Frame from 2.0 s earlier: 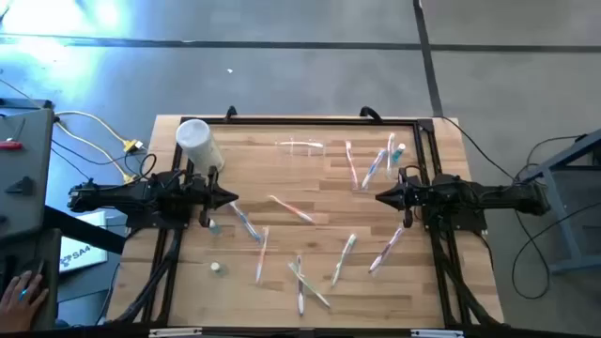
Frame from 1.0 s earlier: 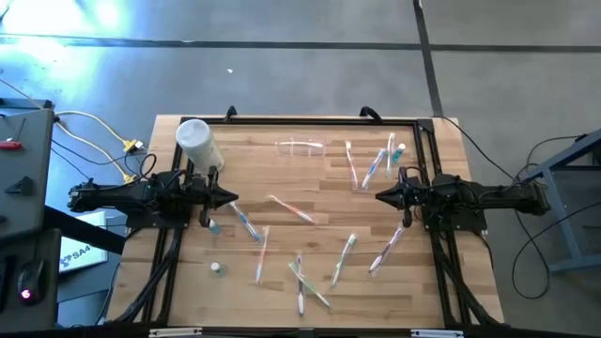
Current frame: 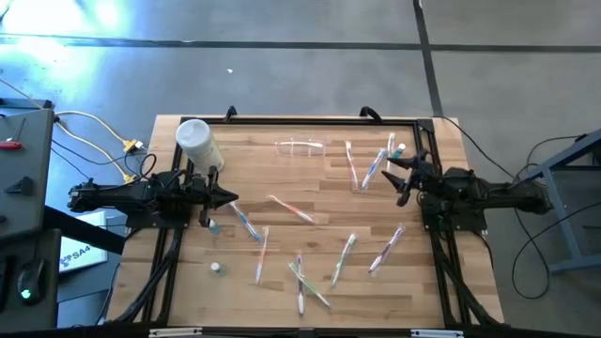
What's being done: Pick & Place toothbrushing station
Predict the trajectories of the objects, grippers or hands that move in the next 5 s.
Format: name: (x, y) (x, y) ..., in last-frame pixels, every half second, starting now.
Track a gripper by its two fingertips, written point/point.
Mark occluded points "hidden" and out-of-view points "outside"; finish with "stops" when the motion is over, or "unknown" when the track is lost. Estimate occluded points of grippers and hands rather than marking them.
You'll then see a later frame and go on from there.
small blue bottle with white cap: (398, 153) (398, 153) hidden hidden (397, 154) (397, 154) (397, 154) (397, 154) (397, 154) (391, 155) (374, 152)
robot's right gripper: (380, 171)/(386, 160) (388, 146)/(398, 138) (393, 141)/(404, 137) (398, 144)/(410, 144) (397, 149)/(410, 149) (399, 146)/(412, 146) (395, 149)/(407, 149) (399, 150)/(405, 149) (401, 152)/(406, 151) (397, 153)/(402, 151) (370, 154)/(374, 150)

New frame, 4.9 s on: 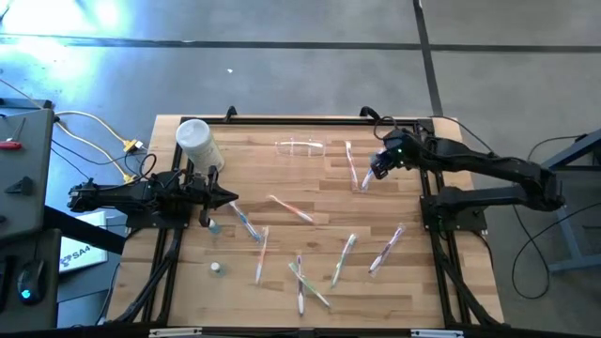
small blue bottle with white cap: (379, 155) (353, 138) (320, 132) (305, 135) (309, 137) (312, 139) (311, 139) hidden hidden hidden hidden
robot's right gripper: (376, 156)/(380, 153) (351, 139)/(355, 135) (318, 134)/(321, 129) (302, 136)/(305, 132) (305, 137)/(308, 133) (308, 142)/(311, 138) (307, 139)/(310, 135) (307, 142)/(310, 138) (312, 145)/(315, 142) stops

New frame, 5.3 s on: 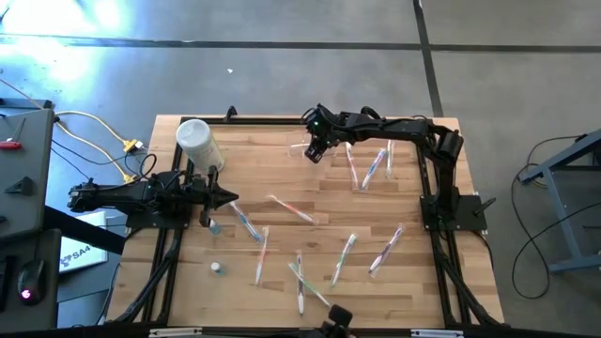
robot's right gripper: (314, 145)/(317, 141) (313, 145)/(317, 141) (313, 145)/(317, 141) (314, 144)/(317, 139) (313, 143)/(318, 136) (311, 141)/(318, 132) (320, 140)/(327, 130) (376, 173)/(383, 165) (405, 184)/(412, 180) (390, 185)/(396, 180) (387, 172)/(394, 167)

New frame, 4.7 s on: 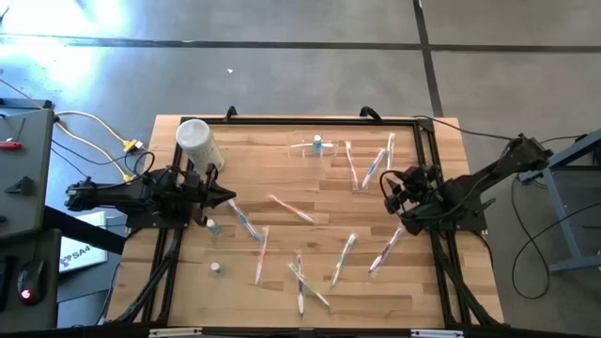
robot's left gripper: (237, 195)/(237, 196) (241, 188)/(238, 199) (249, 187)/(247, 199) (267, 187)/(266, 200) (277, 204)/(274, 216) (279, 205)/(277, 217) (279, 205)/(277, 218) (280, 205)/(278, 217) (281, 193)/(281, 204) (279, 196)/(279, 206) (279, 200)/(278, 205)
robot's right gripper: (388, 177)/(394, 172) (388, 170)/(395, 164) (394, 156)/(402, 151) (397, 153)/(405, 149) (396, 154)/(404, 150) (395, 155)/(403, 150) (392, 157)/(400, 152) (391, 158)/(399, 153) (391, 158)/(399, 153) (390, 159)/(398, 154) (386, 163)/(394, 158)

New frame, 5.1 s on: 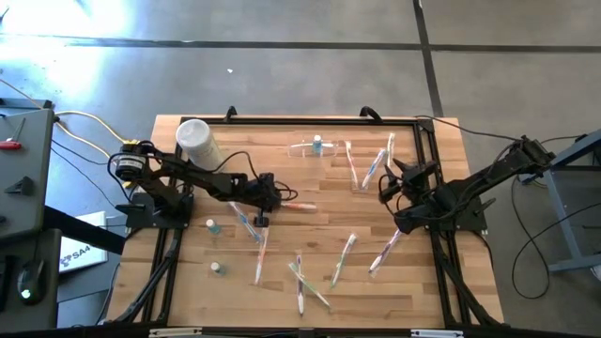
wrapped orange toothbrush: (291, 205) (289, 204) (296, 215) (304, 226) (310, 231) (315, 228) (317, 227) (317, 227) stops
robot's left gripper: (278, 203)/(278, 204) (278, 201)/(278, 201) (292, 216)/(291, 216) (297, 223)/(297, 223) (299, 225)/(299, 225) (307, 220)/(307, 220) (314, 216)/(314, 216) stops
robot's right gripper: (385, 164)/(392, 159) (366, 182)/(372, 176) (349, 213)/(350, 206) (335, 228)/(334, 213) (320, 233)/(317, 219) (317, 231)/(313, 220) (317, 230)/(314, 219) (324, 235)/(318, 225) (320, 222)/(319, 211) (320, 228)/(318, 217) (320, 228)/(318, 217)

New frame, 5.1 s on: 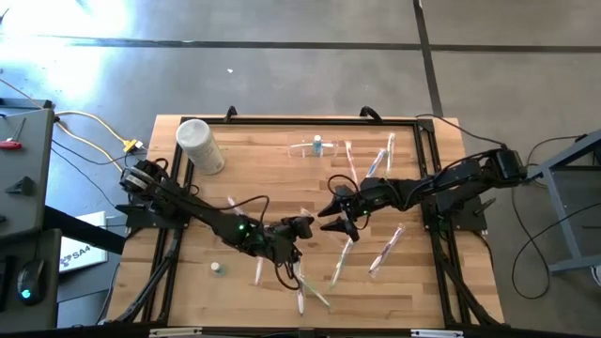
wrapped orange toothbrush: (322, 227) (326, 224) (326, 223) (328, 223) (331, 220) (336, 206) (345, 185) (354, 163) (349, 146) (335, 131) (325, 125)
robot's left gripper: (315, 218)/(315, 218) (318, 216)/(318, 216) (318, 216)/(318, 216) (319, 218)/(319, 218) (321, 224)/(316, 227) (313, 218)/(308, 225) (283, 207)/(280, 219) (278, 197)/(276, 209) (274, 195)/(272, 207) (276, 192)/(275, 204) (277, 190)/(276, 203)
robot's right gripper: (320, 228)/(318, 217) (320, 228)/(318, 217) (319, 226)/(317, 215) (318, 220)/(318, 219) (318, 218)/(318, 216) (327, 205)/(327, 203) (346, 173)/(346, 172) (352, 156)/(352, 154) (342, 140)/(342, 139) (326, 123)/(326, 122) (323, 116)/(323, 115)

